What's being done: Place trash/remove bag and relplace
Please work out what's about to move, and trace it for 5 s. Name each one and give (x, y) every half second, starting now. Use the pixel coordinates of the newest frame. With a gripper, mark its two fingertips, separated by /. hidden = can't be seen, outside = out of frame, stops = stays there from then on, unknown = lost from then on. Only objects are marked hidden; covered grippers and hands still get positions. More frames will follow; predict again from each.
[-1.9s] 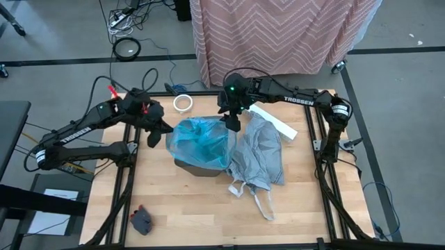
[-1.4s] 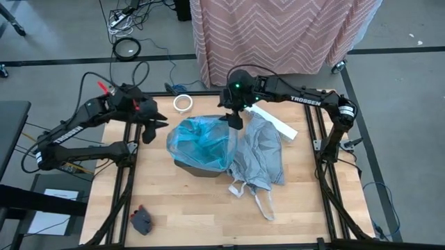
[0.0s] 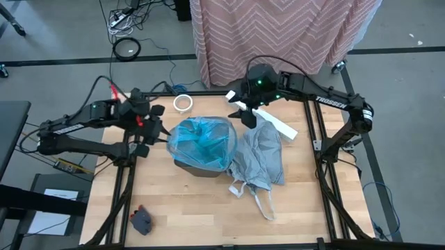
robot's left gripper: (170, 136)/(168, 142) (170, 143)/(167, 148) (170, 145)/(167, 151) (172, 150)/(168, 156) (172, 157)/(171, 157) (175, 163)/(175, 163) (178, 165)/(178, 165) (179, 164)/(179, 164) (177, 169)/(177, 169) (179, 176)/(179, 176) (185, 167)/(185, 167)
robot's right gripper: (229, 117)/(229, 103) (228, 118)/(228, 104) (228, 118)/(228, 104) (227, 118)/(228, 105) (227, 122)/(227, 108) (226, 124)/(227, 116) (224, 132)/(224, 131) (222, 133)/(222, 133) (221, 137)/(221, 137) stops

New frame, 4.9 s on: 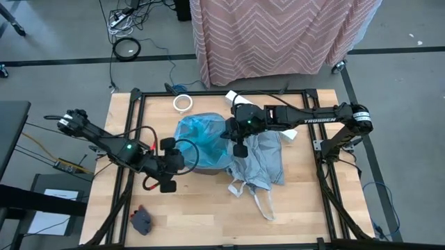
robot's right gripper: (221, 138)/(221, 138) (222, 134)/(222, 134) (231, 153)/(231, 153) (231, 159)/(231, 159) stops

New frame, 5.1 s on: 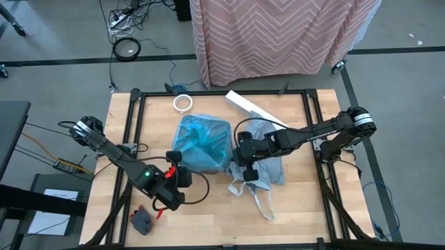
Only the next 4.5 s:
robot's left gripper: (189, 171)/(189, 171) (187, 169)/(187, 169) (187, 166)/(187, 166) (186, 172)/(186, 172) (189, 177)/(189, 177) (189, 180)/(189, 180) (192, 178)/(193, 181) (178, 150)/(179, 156) (160, 138)/(160, 142) (164, 166)/(163, 168)
robot's right gripper: (233, 160)/(233, 160) (233, 161)/(233, 161) (235, 163)/(235, 163) (233, 161)/(233, 161) (236, 167)/(235, 157) (239, 159)/(238, 146) (249, 153)/(249, 139) (291, 136)/(286, 121) (334, 136)/(324, 121) (305, 164)/(293, 150)

